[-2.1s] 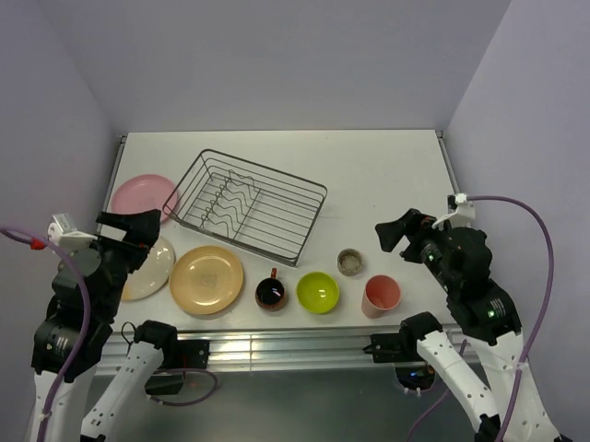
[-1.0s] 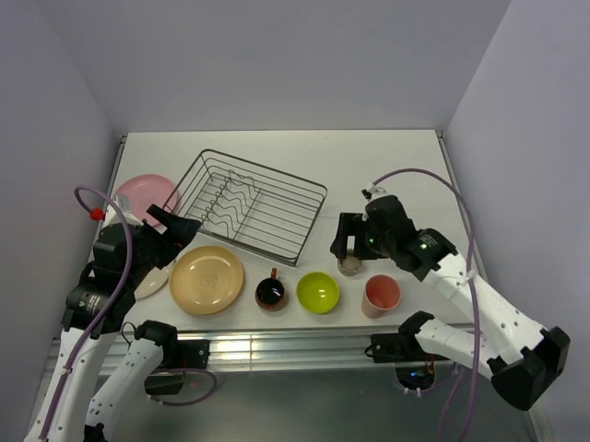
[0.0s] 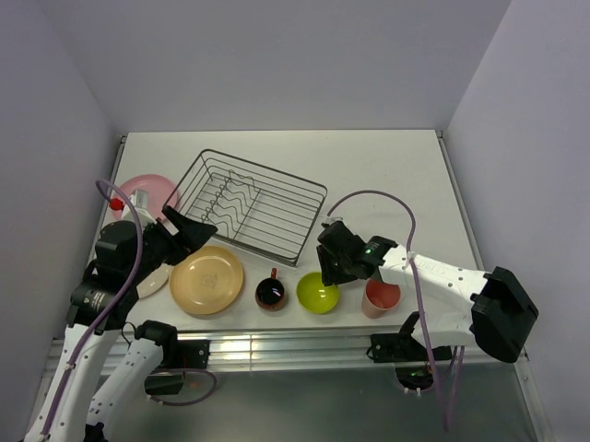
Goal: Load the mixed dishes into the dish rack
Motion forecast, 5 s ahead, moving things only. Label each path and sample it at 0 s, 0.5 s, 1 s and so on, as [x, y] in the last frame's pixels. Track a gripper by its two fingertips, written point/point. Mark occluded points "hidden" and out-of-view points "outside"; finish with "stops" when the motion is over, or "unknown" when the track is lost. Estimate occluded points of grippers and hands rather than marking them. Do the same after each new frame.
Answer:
lime green bowl: [317, 292] [317, 288] [320, 276] [320, 265] [320, 255] [318, 255] stops
robot's left gripper: [197, 238]/[215, 227] [214, 239]/[231, 229] [249, 244]/[266, 238] [285, 250]/[298, 254] [293, 254]/[305, 257] [297, 256]/[310, 258] [299, 257]/[312, 257] [299, 257]/[310, 258] [298, 258]/[308, 259] [297, 258]/[304, 259] [296, 257]/[303, 257]
robot's right gripper: [323, 281]/[336, 278] [332, 278]/[332, 278] [347, 264]/[347, 264] [344, 249]/[344, 249] [339, 249]/[339, 249] [338, 248]/[338, 248] [336, 244]/[336, 244] stops

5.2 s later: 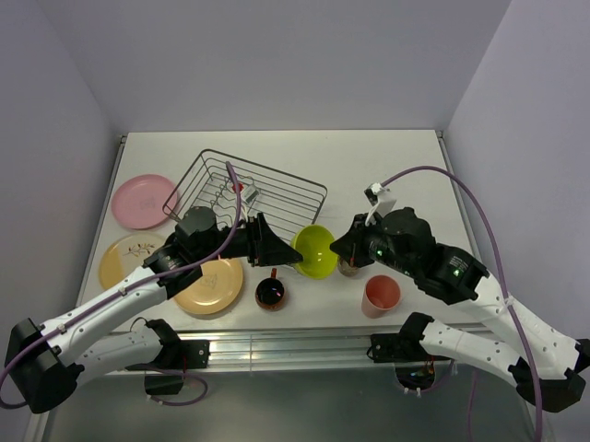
lime green bowl: [314, 251] [307, 244] [288, 224] [270, 200] [270, 200] [272, 203] [276, 209] [278, 214] stops
robot's left gripper: [296, 257]/[302, 257] [290, 253]/[298, 253] [275, 222]/[293, 220] [254, 209]/[279, 211] [249, 201]/[271, 207] [258, 203]/[278, 211] [268, 209]/[287, 219] [268, 209]/[290, 219] [267, 210]/[291, 222] [250, 202]/[281, 206] [226, 228]/[255, 227]
robot's right gripper: [333, 244]/[333, 244] [327, 241]/[341, 238] [340, 231]/[359, 230] [356, 229]/[376, 228] [362, 230]/[382, 229] [363, 230]/[383, 230] [363, 231]/[383, 230] [363, 231]/[383, 231] [362, 232]/[382, 231] [340, 245]/[357, 243] [293, 282]/[306, 277]

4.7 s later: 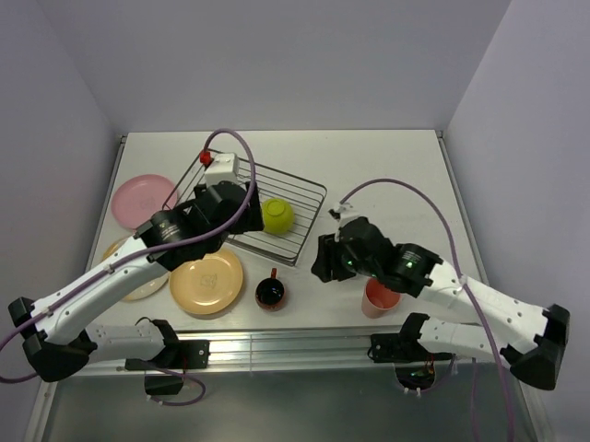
red mug with black interior: [270, 293] [270, 293] [268, 294] [273, 294] [288, 285] [301, 279] [301, 286] [302, 286] [302, 283] [305, 280] [314, 272]
robot's left gripper: [229, 211]/[260, 210] [222, 237]/[249, 235] [213, 238]/[240, 234] [214, 241]/[240, 238] [239, 246]/[258, 251] [283, 244]/[292, 248] [287, 248]/[290, 257] [290, 251]/[292, 260] [285, 245]/[290, 254] [243, 240]/[262, 230] [250, 269]/[263, 261]
robot's right gripper: [312, 269]/[328, 264] [283, 289]/[291, 286] [278, 293]/[285, 292] [280, 295]/[281, 295] [282, 284]/[283, 284] [314, 271]/[314, 270] [312, 273]/[313, 272] [310, 275]/[310, 274] [311, 272]/[312, 272] [318, 271]/[319, 270] [330, 263]/[331, 263]

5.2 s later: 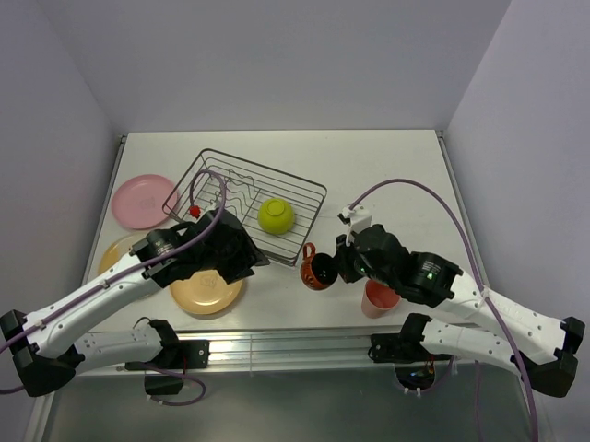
red mug with black interior: [318, 269] [319, 265] [319, 266] [318, 263] [315, 263] [313, 264] [312, 265] [311, 265] [309, 264] [310, 260] [313, 256]
robot's left gripper: [253, 271]/[267, 261] [276, 262]/[288, 254] [281, 257]/[298, 250] [288, 270]/[302, 266] [289, 271]/[305, 268] [292, 268]/[307, 265] [296, 268]/[306, 266] [295, 271]/[302, 269] [293, 270]/[299, 269] [297, 266]/[302, 264] [299, 261]/[302, 260]
robot's right gripper: [332, 261]/[333, 261] [332, 258]/[333, 258] [333, 260]/[334, 259] [332, 255]/[333, 254] [329, 255]/[331, 255] [328, 257]/[329, 257] [327, 256]/[328, 256] [324, 257]/[325, 256] [320, 256]/[321, 255] [322, 250]/[323, 250] [310, 247]/[322, 242]

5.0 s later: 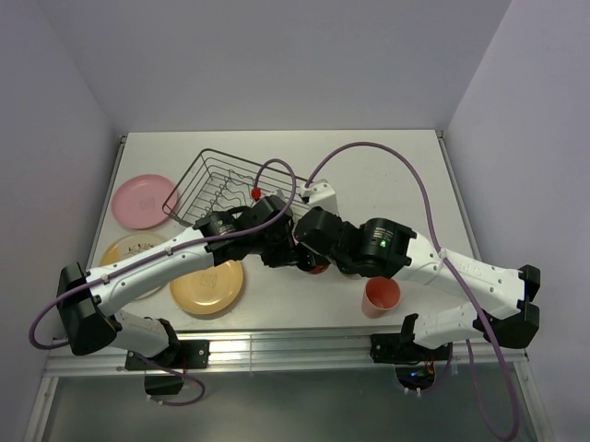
red mug with black interior: [313, 256] [311, 252] [298, 260] [288, 270] [288, 276] [285, 281] [286, 279] [289, 266] [281, 229] [284, 225] [286, 231]
robot's left gripper: [299, 261]/[302, 261] [303, 258]/[305, 257] [289, 265]/[290, 265] [281, 270]/[282, 270] [283, 273]/[284, 274] [284, 277]/[285, 278] [276, 271]/[285, 279] [234, 248]/[260, 248] [208, 256]/[234, 245] [191, 254]/[215, 240] [198, 255]/[222, 242]
robot's right gripper: [311, 247]/[322, 242] [301, 247]/[321, 239] [313, 242]/[337, 234] [298, 246]/[313, 239] [280, 253]/[287, 247] [278, 254]/[278, 254] [279, 255]/[280, 254] [284, 239]/[286, 238] [274, 197]/[277, 196] [276, 205]/[279, 204] [280, 212]/[283, 210]

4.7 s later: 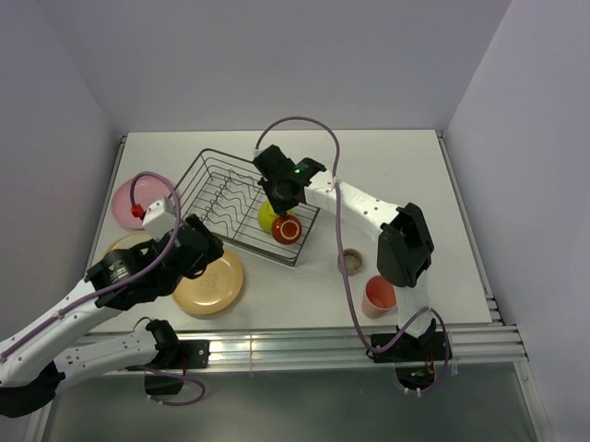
red mug with black interior: [287, 228] [286, 234] [283, 243] stops
small speckled beige cup: [349, 262] [349, 262] [349, 262] [349, 262] [349, 262] [349, 262] [349, 262] [348, 262] [344, 246] [339, 227] [320, 229]
robot's left gripper: [196, 255]/[220, 241] [198, 256]/[222, 242] [201, 254]/[225, 241] [203, 254]/[227, 241] [207, 256]/[232, 244] [227, 258]/[249, 250] [241, 265]/[264, 259] [237, 260]/[267, 252] [242, 258]/[271, 252] [265, 247]/[287, 252] [273, 245]/[291, 257]
robot's right gripper: [280, 210]/[283, 208] [278, 216]/[281, 214] [273, 227]/[276, 225] [268, 234]/[278, 225] [269, 227]/[285, 215] [316, 229]/[334, 223] [331, 262]/[345, 258] [332, 264]/[340, 262] [339, 261]/[339, 261] [338, 226]/[338, 226] [317, 226]/[317, 226]

